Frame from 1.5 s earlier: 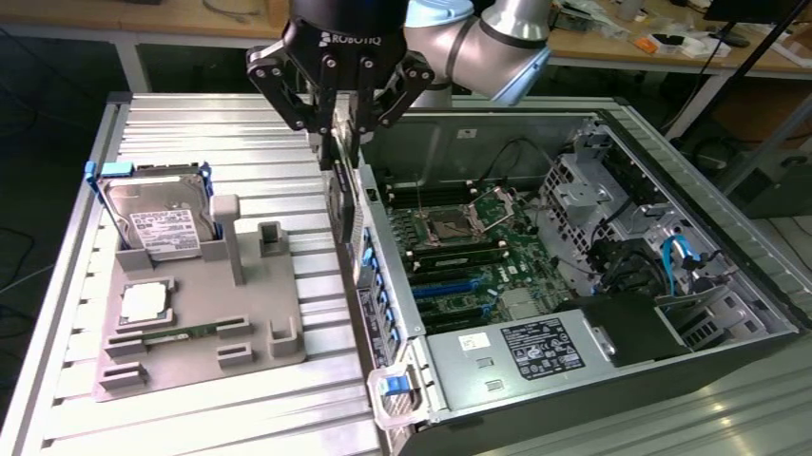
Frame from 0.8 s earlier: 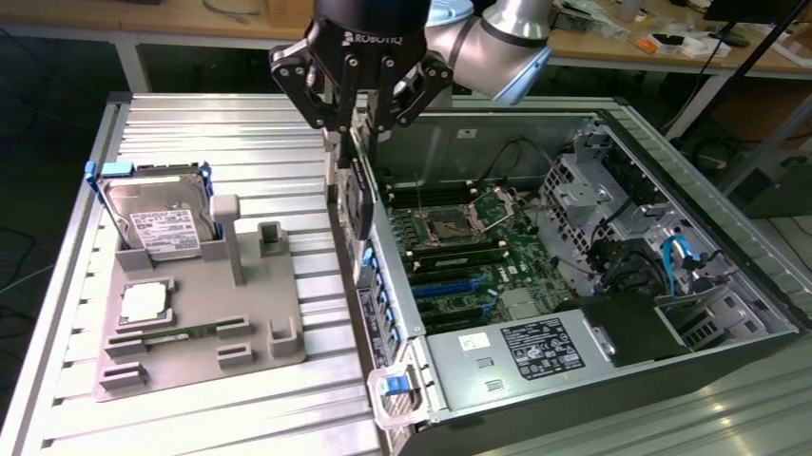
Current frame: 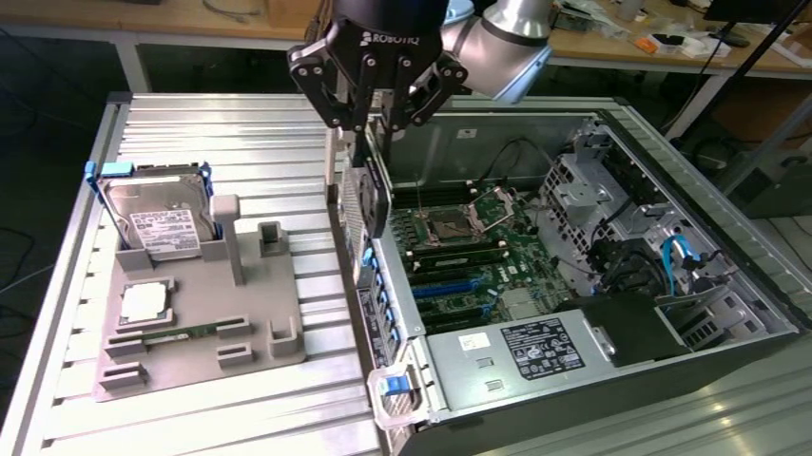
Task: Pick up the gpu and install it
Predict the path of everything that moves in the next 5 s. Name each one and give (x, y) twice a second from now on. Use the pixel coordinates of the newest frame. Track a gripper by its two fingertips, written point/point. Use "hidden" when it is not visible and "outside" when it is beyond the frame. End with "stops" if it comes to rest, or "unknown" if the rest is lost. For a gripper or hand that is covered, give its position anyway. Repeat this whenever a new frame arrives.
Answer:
graphics card with black cooler: (370, 180) (380, 179) (389, 179) (398, 179) (409, 178) (420, 177) (431, 176) (442, 174) (453, 173) (465, 172) (477, 171)
gripper: (379, 159)/(360, 160) (387, 159)/(369, 160) (395, 158)/(377, 159) (406, 158)/(388, 159) (419, 157)/(401, 158) (430, 157)/(413, 158) (443, 156)/(426, 157) (454, 156)/(437, 157) (466, 155)/(450, 156) (478, 155)/(462, 156) (489, 154)/(473, 155)

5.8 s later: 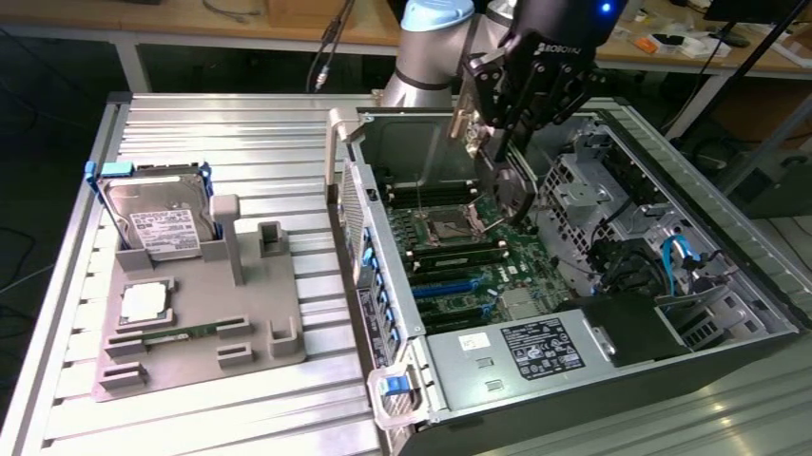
graphics card with black cooler: (496, 168) (500, 168) (505, 167) (509, 166) (513, 165) (514, 164) (513, 164) stops
gripper: (512, 153)/(497, 154) (526, 152)/(512, 153) (530, 152)/(516, 154) (533, 151)/(520, 154) (535, 151)/(522, 154) (534, 152)/(521, 154) (533, 153)/(521, 156) stops

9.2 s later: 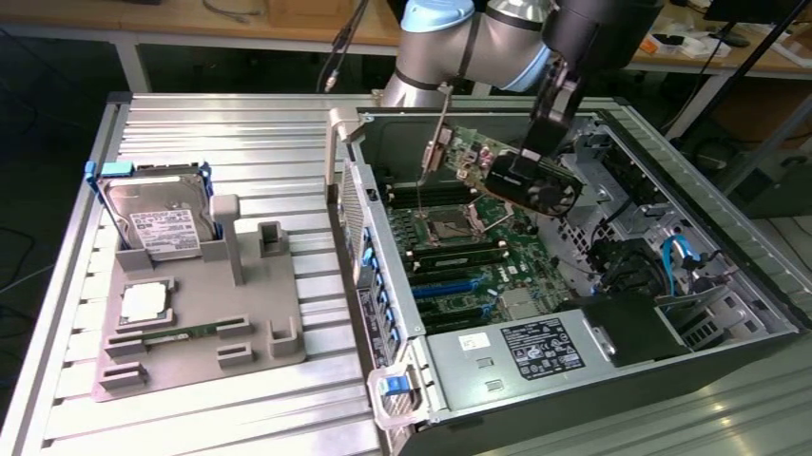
graphics card with black cooler: (505, 168) (505, 171) (505, 174) (505, 178) (505, 181) (509, 182) (513, 182) (517, 183) (519, 185) (514, 189) (510, 193)
gripper: (526, 161)/(523, 170) (525, 163)/(523, 172) (524, 164)/(524, 174) (523, 166)/(527, 177) (524, 167)/(529, 178) (532, 166)/(539, 177) (538, 165)/(545, 176) (541, 165)/(548, 176) (541, 165)/(549, 176) (538, 167)/(546, 177) (530, 170)/(537, 180)

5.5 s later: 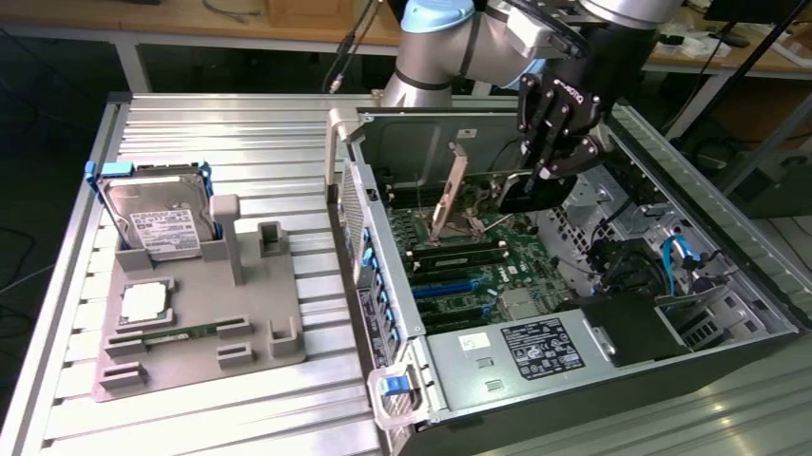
graphics card with black cooler: (506, 196) (499, 201) (486, 210) (478, 215) (476, 219) (473, 224) (473, 227) (472, 229) stops
gripper: (525, 176)/(533, 187) (516, 183)/(523, 194) (502, 190)/(509, 200) (498, 196)/(504, 206) (495, 201)/(502, 212) (491, 206)/(498, 217) (486, 210)/(492, 220) (487, 212)/(493, 222) (487, 214)/(493, 225) stops

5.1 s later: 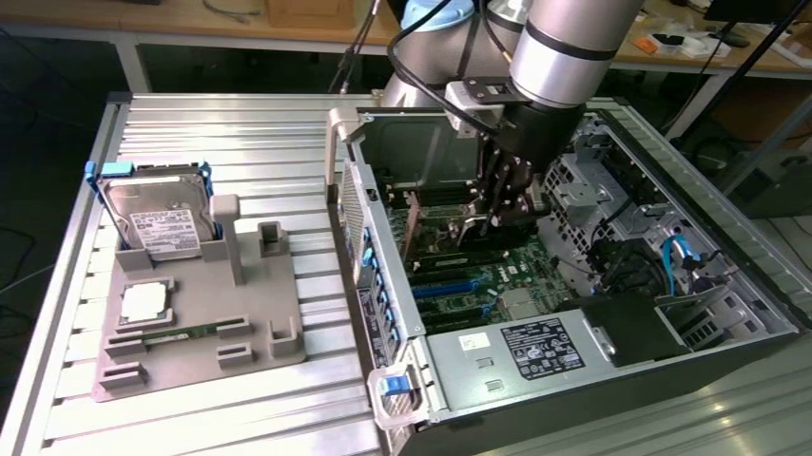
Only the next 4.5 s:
graphics card with black cooler: (469, 234) (468, 236) (468, 238) (467, 239) (466, 241) (465, 245) (463, 250) (461, 256) (458, 261) (457, 263)
gripper: (485, 219)/(490, 229) (483, 220)/(488, 231) (481, 222)/(486, 232) (480, 223)/(486, 234) (480, 224)/(485, 234) (480, 229)/(485, 239) (477, 234)/(482, 245) (474, 238)/(479, 249) (471, 242)/(476, 253) (470, 248)/(476, 259)

